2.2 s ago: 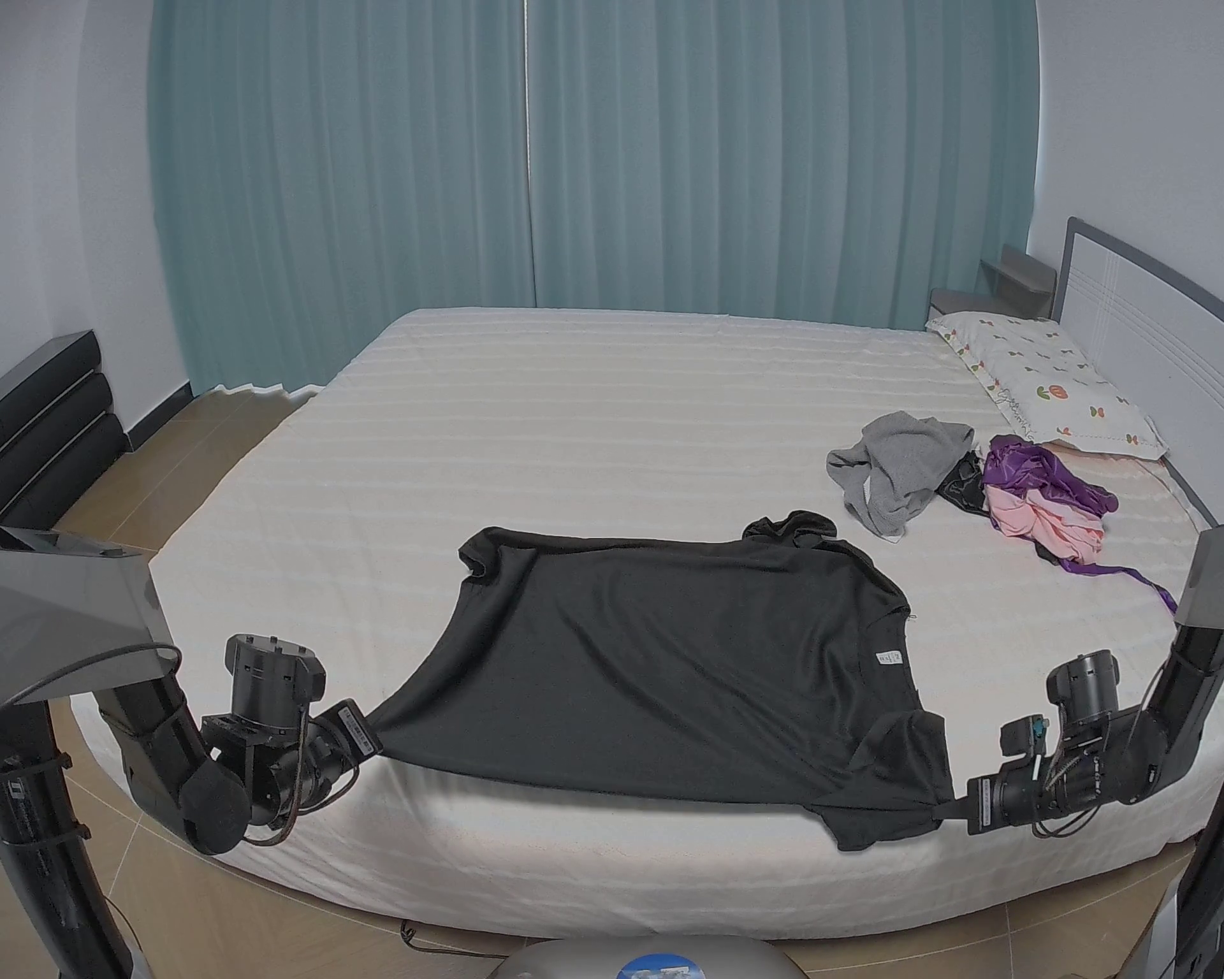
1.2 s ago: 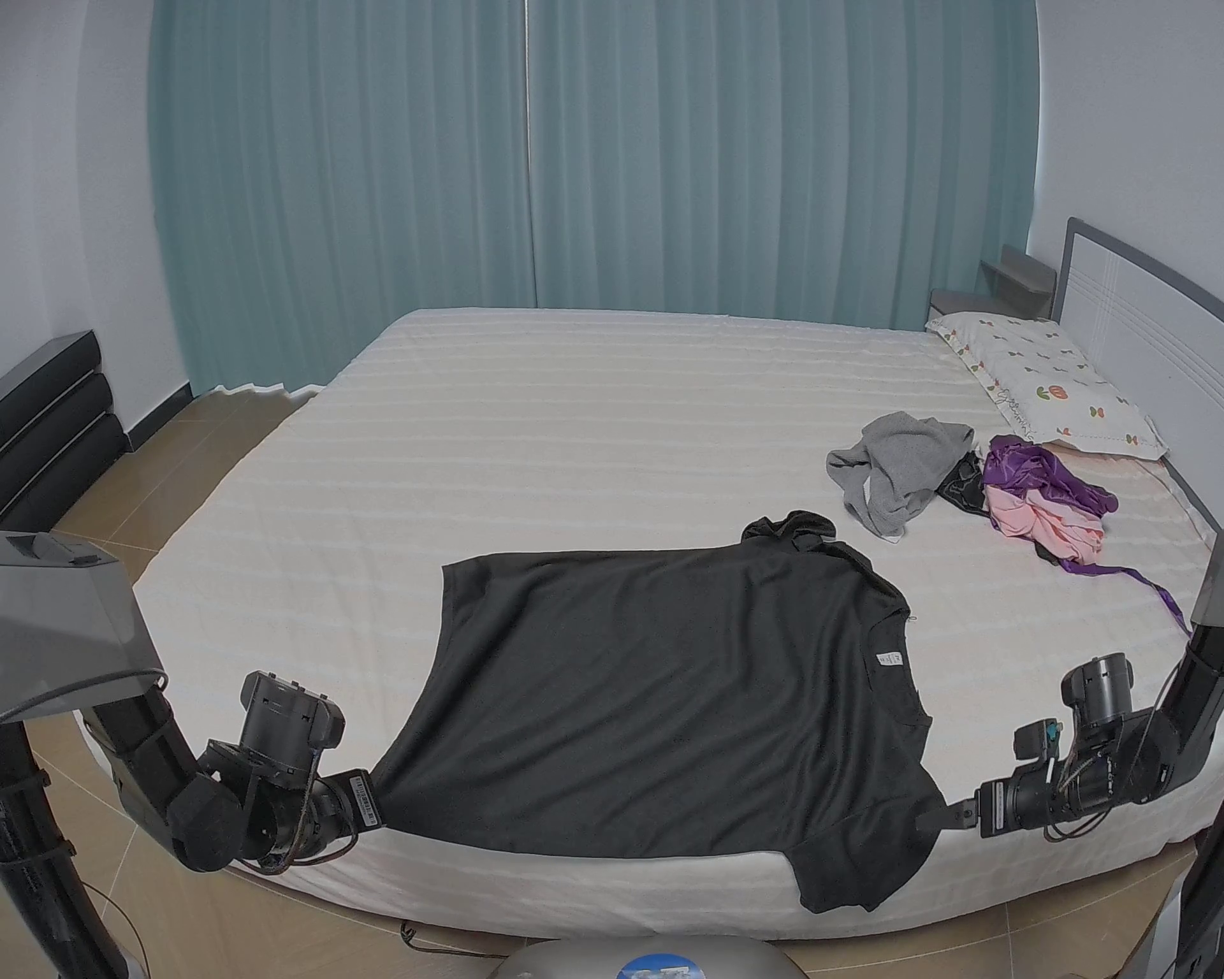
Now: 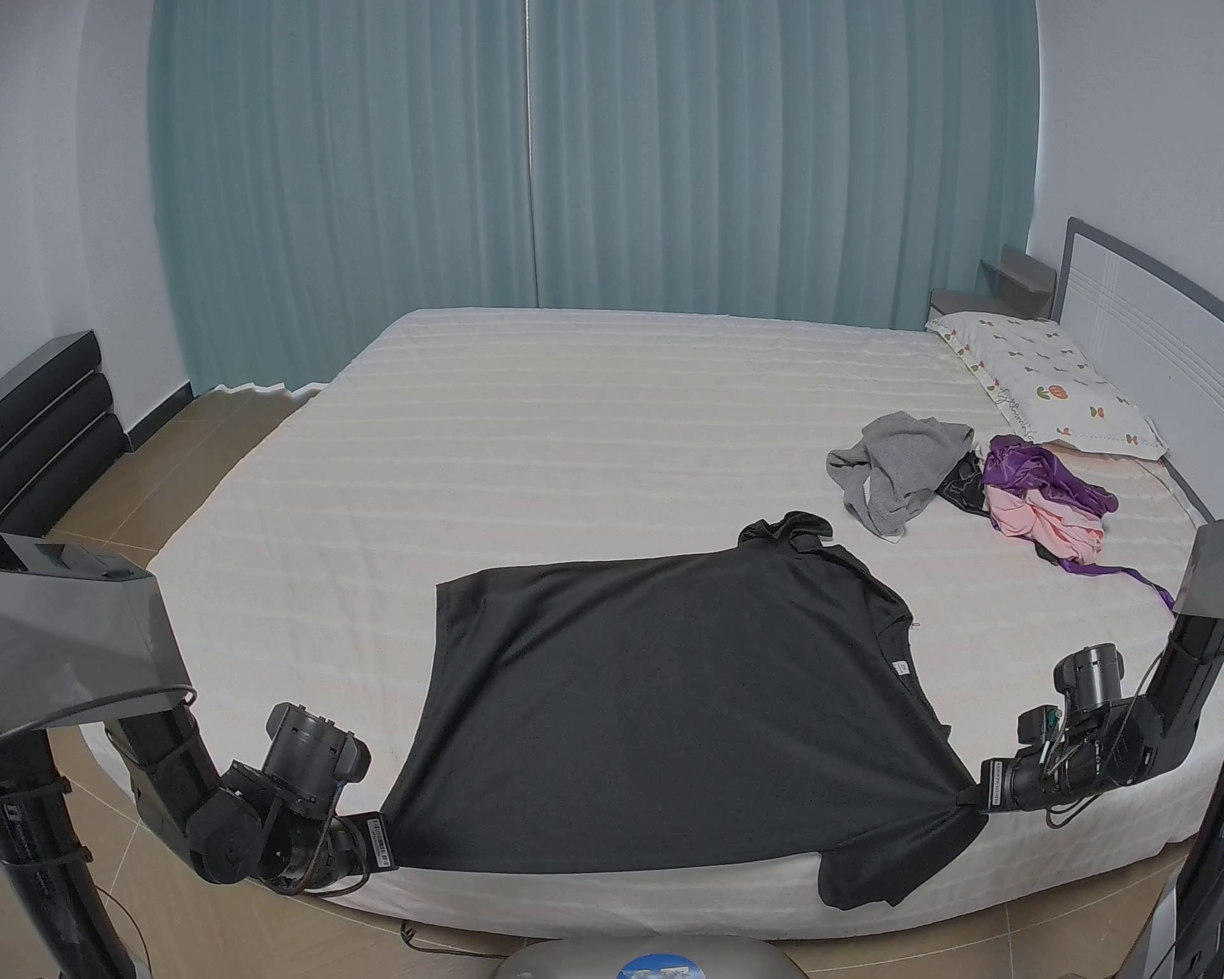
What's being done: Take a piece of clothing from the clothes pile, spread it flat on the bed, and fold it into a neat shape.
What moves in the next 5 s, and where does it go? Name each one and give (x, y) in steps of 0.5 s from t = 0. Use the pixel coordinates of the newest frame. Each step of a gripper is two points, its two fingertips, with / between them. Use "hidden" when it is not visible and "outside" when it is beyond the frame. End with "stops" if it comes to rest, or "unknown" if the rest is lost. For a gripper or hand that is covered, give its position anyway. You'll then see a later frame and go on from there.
black T-shirt: (679, 715) (679, 718) (679, 724) (679, 738) (680, 745) (681, 744) (673, 756) (665, 767) stops
robot's left gripper: (362, 850)/(367, 849) (343, 849)/(429, 831) (351, 796)/(424, 754) (361, 785)/(431, 736) (370, 782)/(435, 728) (375, 785)/(440, 730) (376, 786)/(441, 731) (377, 777)/(442, 722) (370, 694)/(427, 632) (397, 621)/(452, 569) (397, 641)/(449, 593)
robot's right gripper: (962, 799)/(965, 799) (921, 750)/(978, 767) (913, 653)/(958, 700) (914, 656)/(956, 705) (912, 660)/(955, 709) (911, 663)/(954, 711) (912, 663)/(954, 711) (912, 665)/(954, 714) (911, 668)/(954, 717) (907, 676)/(950, 723) (904, 678)/(948, 725)

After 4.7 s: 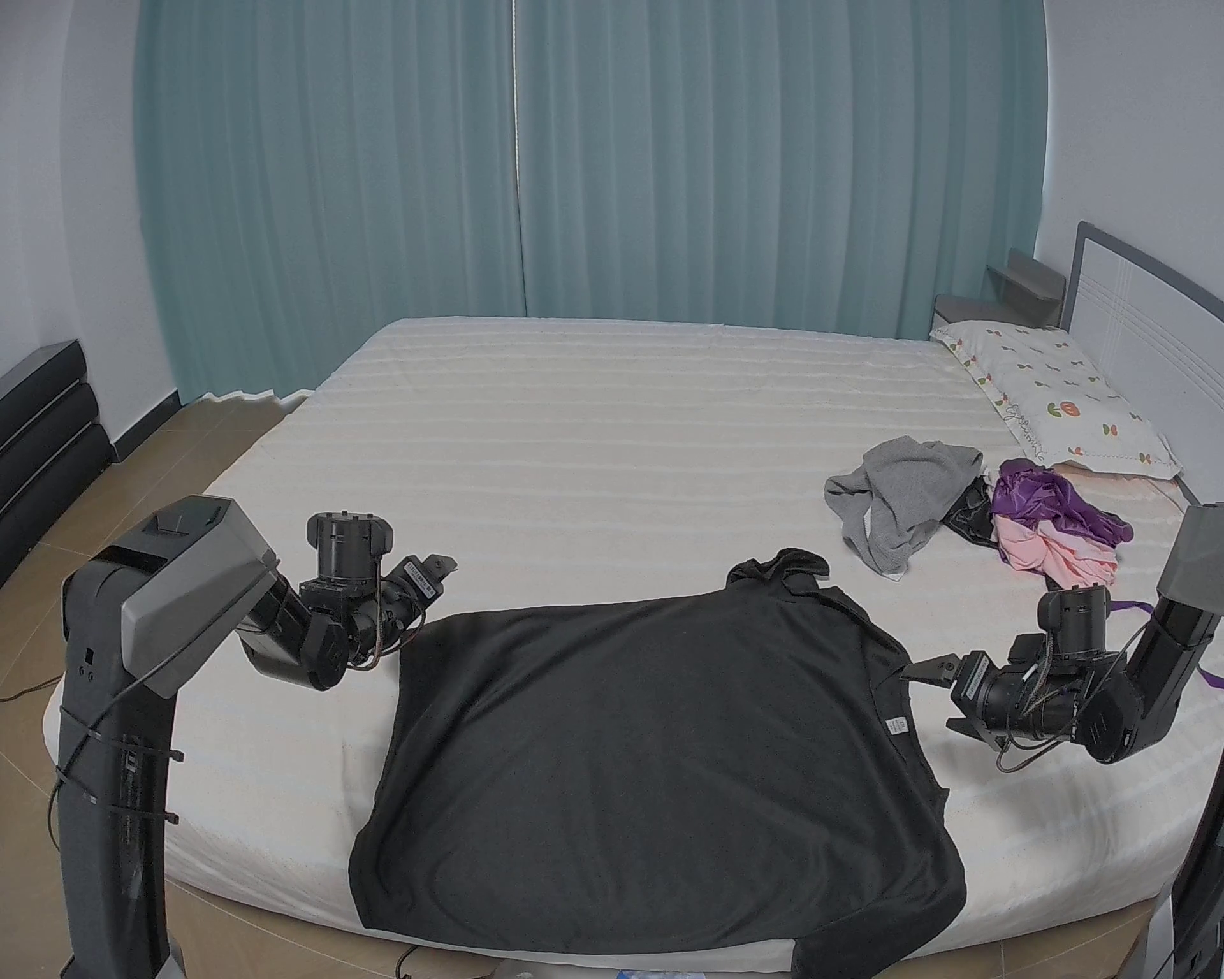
robot's left gripper: (397, 617)/(450, 567) (397, 649)/(450, 602) (410, 609)/(413, 606) (399, 576)/(401, 573) (406, 572)/(409, 568) (408, 566)/(411, 563) stops
robot's right gripper: (905, 676)/(949, 723) (902, 681)/(946, 728) (902, 677)/(946, 724) (897, 633)/(945, 675) (851, 583)/(903, 623) (795, 591)/(848, 633) (800, 568)/(852, 610) (827, 549)/(876, 593) (843, 556)/(893, 594) (835, 590)/(887, 612) (866, 593)/(869, 594)

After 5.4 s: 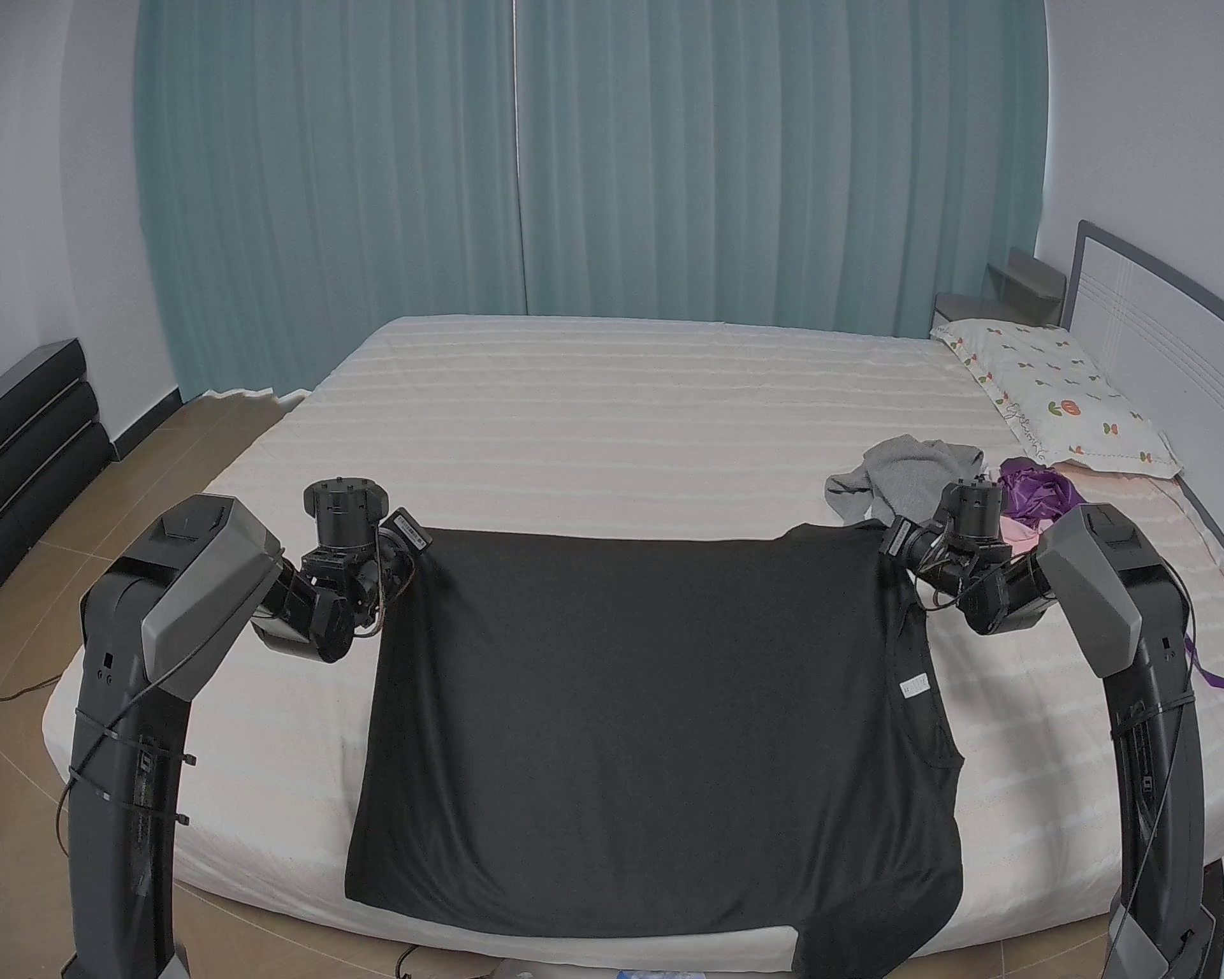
black T-shirt: (656, 738) (662, 708) (663, 724) (664, 732) (664, 732) (664, 724) (667, 683) (662, 677) (625, 683) stops
robot's left gripper: (399, 539)/(402, 536) (397, 528)/(400, 525) (406, 553)/(409, 550) (386, 594)/(435, 550) (353, 609)/(406, 560) (333, 698)/(386, 639) (346, 749)/(395, 691) (359, 758)/(409, 699) (355, 762)/(403, 703) (318, 790)/(371, 744) (308, 813)/(372, 780)
robot's right gripper: (892, 539)/(895, 540) (895, 504)/(897, 506) (882, 536)/(885, 538) (856, 543)/(905, 572) (879, 582)/(929, 620) (905, 661)/(955, 705) (902, 703)/(951, 745) (900, 711)/(949, 753) stops

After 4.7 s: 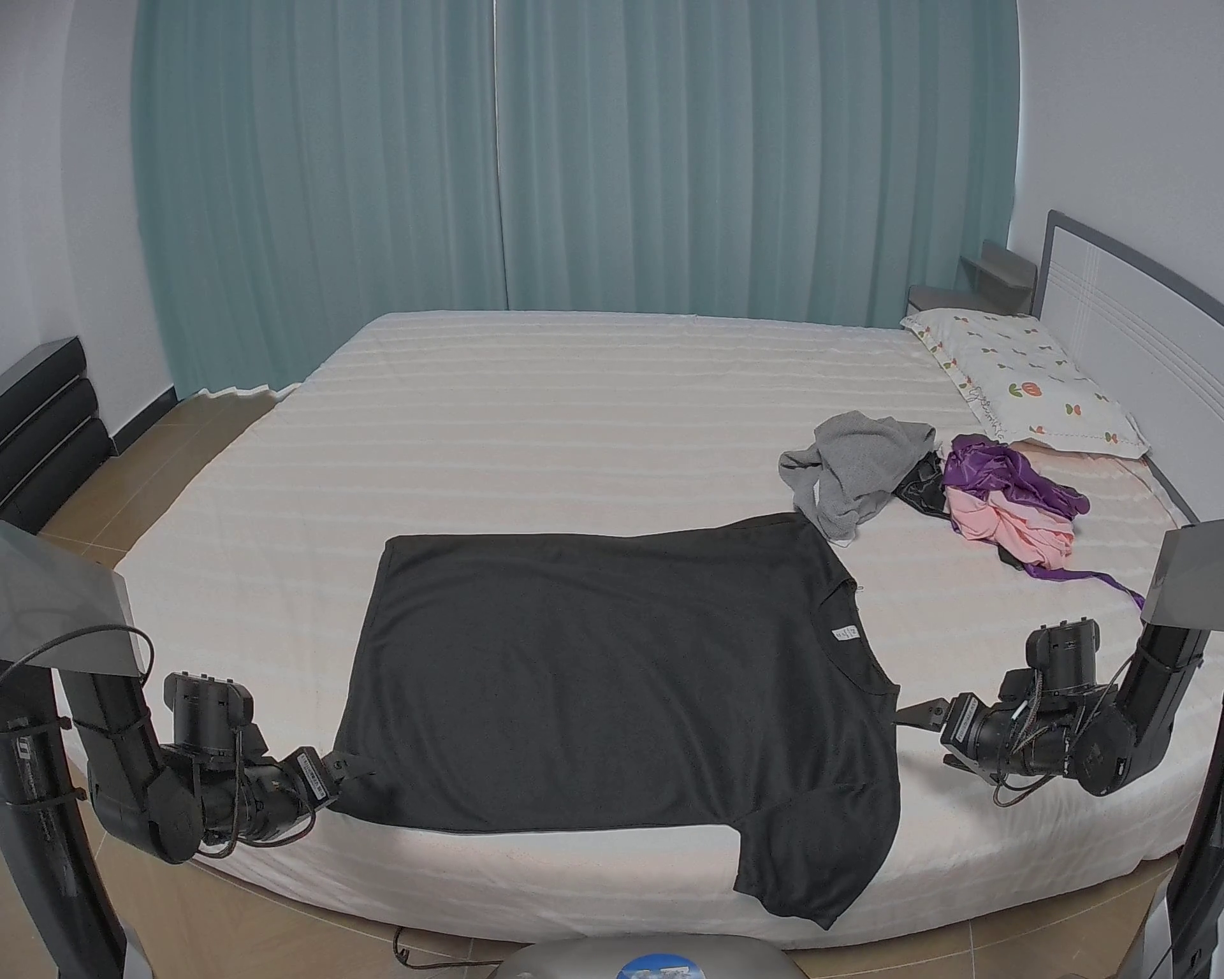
robot's left gripper: (311, 806)/(370, 768) (311, 809)/(376, 779) (339, 798)/(348, 794) (332, 798)/(336, 796) (325, 791)/(329, 790) (318, 788)/(322, 787) stops
robot's right gripper: (897, 719)/(946, 759) (896, 720)/(945, 759) (896, 720)/(946, 759) (893, 736)/(946, 768) (869, 731)/(922, 761) (861, 738)/(912, 765) (892, 753)/(895, 754) (901, 746)/(904, 747) (907, 706)/(910, 707) (891, 679)/(894, 681) (867, 680)/(923, 709)

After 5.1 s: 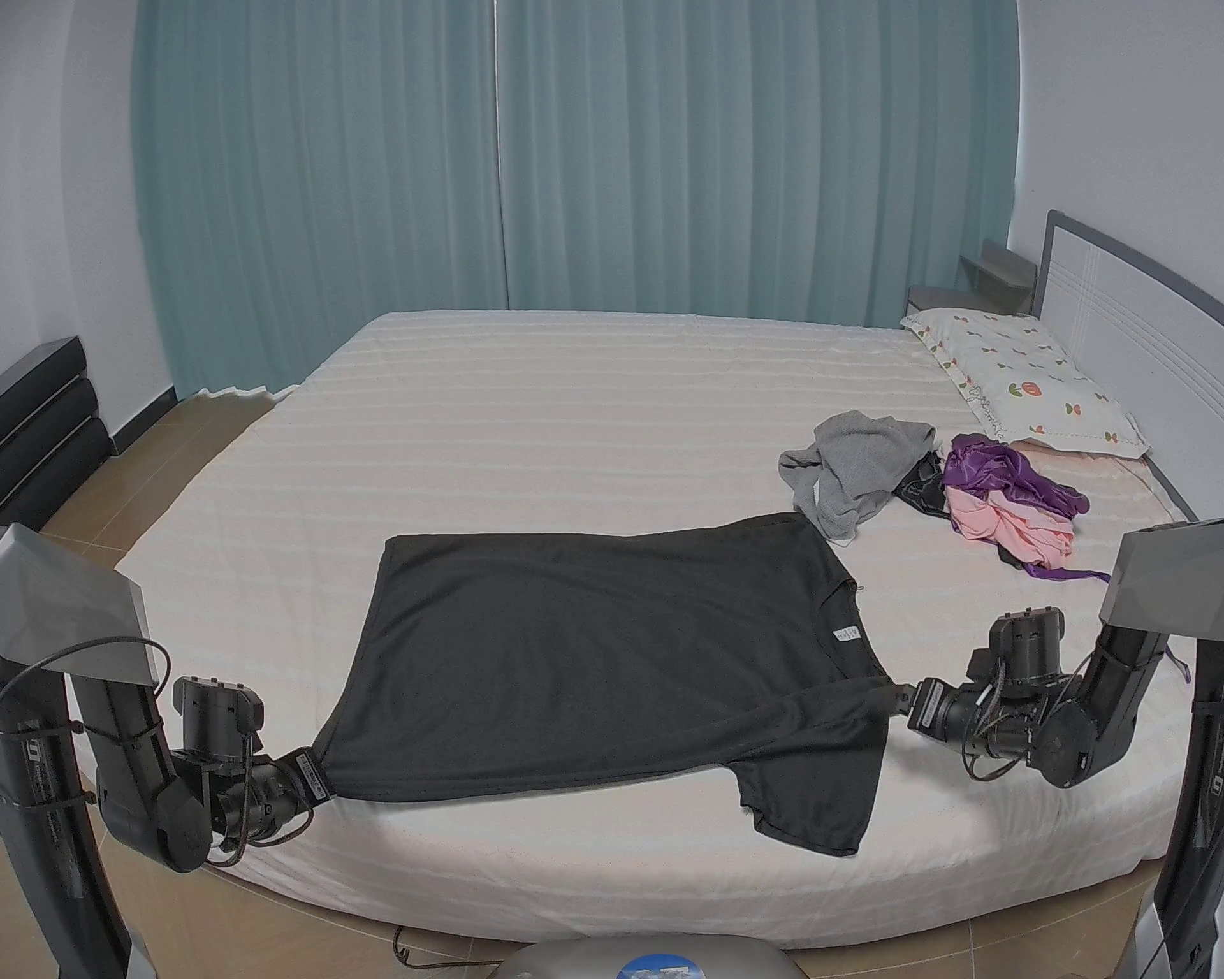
black T-shirt: (620, 663) (620, 663) (620, 663) (620, 663) (620, 666) (620, 677) (624, 690) (628, 702) (631, 716) (633, 735) (634, 750)
robot's left gripper: (315, 782)/(319, 780) (315, 782)/(319, 780) (315, 781)/(319, 780) (315, 781)/(319, 780) (315, 781)/(319, 779) (301, 771)/(305, 769) (298, 790)/(302, 789) (306, 809)/(311, 808) (298, 837)/(303, 837) (292, 864)/(297, 865) (280, 898)/(285, 899)
robot's right gripper: (870, 698)/(926, 726) (837, 760)/(895, 781) (823, 772)/(883, 790) (826, 763)/(870, 781) (867, 773)/(871, 774) (907, 797)/(910, 798) (927, 801)/(930, 801) (937, 838)/(940, 839) (948, 858)/(951, 858) (961, 870)/(965, 870) (975, 890)/(979, 889)

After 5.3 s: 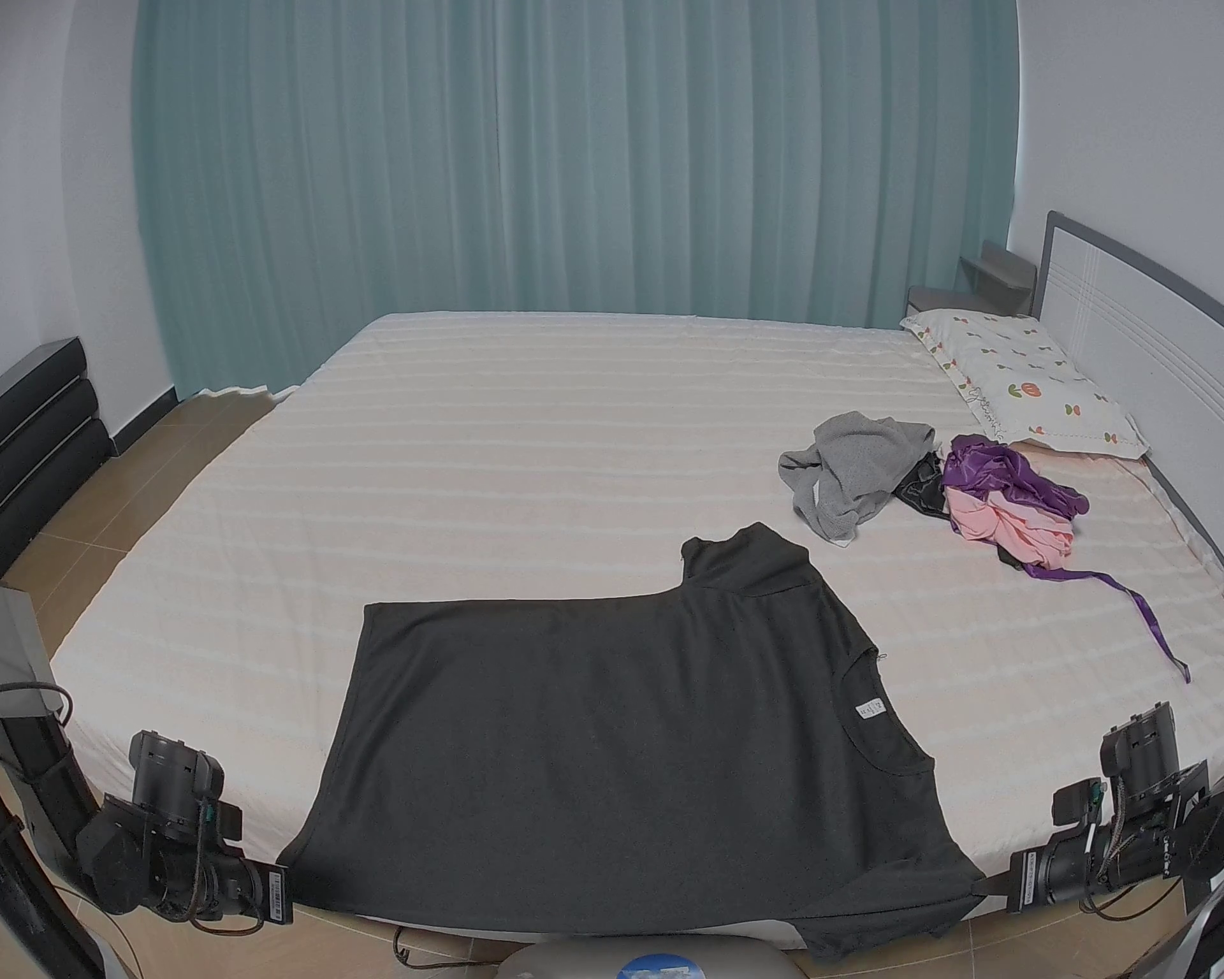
black T-shirt: (635, 759) (629, 728) (626, 718) (623, 711) stops
robot's left gripper: (277, 887)/(282, 888) (284, 809)/(289, 808) (284, 750)/(288, 749) (283, 745)/(288, 744) (301, 730)/(305, 729) (290, 740)/(294, 738) (265, 747)/(270, 745) (270, 792)/(274, 792) (292, 749)/(297, 748) (307, 722)/(312, 721) (327, 725)/(332, 724)
robot's right gripper: (978, 887)/(982, 886) (978, 811)/(982, 811) (967, 769)/(970, 769) (966, 762)/(969, 762) (947, 715)/(951, 715) (966, 738)/(970, 738) (994, 743)/(997, 743) (990, 797)/(994, 797) (967, 749)/(971, 749) (935, 714)/(939, 715) (908, 703)/(911, 703)

